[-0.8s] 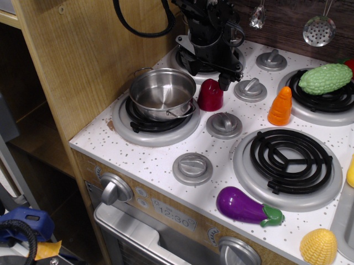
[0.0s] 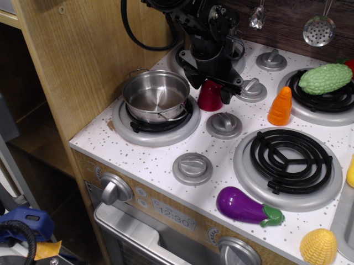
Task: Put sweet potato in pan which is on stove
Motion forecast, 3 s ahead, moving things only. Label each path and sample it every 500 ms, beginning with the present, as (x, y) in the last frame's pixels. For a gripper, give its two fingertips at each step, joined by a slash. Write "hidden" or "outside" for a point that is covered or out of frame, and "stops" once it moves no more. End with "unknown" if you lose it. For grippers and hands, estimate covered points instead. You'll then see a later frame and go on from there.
dark red toy sweet potato: (211, 96) (209, 90) (207, 85) (201, 81) (177, 78) (159, 84) (152, 86)
black robot gripper: (196, 88)/(226, 103) (195, 85)/(223, 100) (193, 82)/(220, 97) (187, 79)/(213, 94) (164, 77)/(191, 92) (146, 82)/(174, 97) (137, 84)/(167, 99)

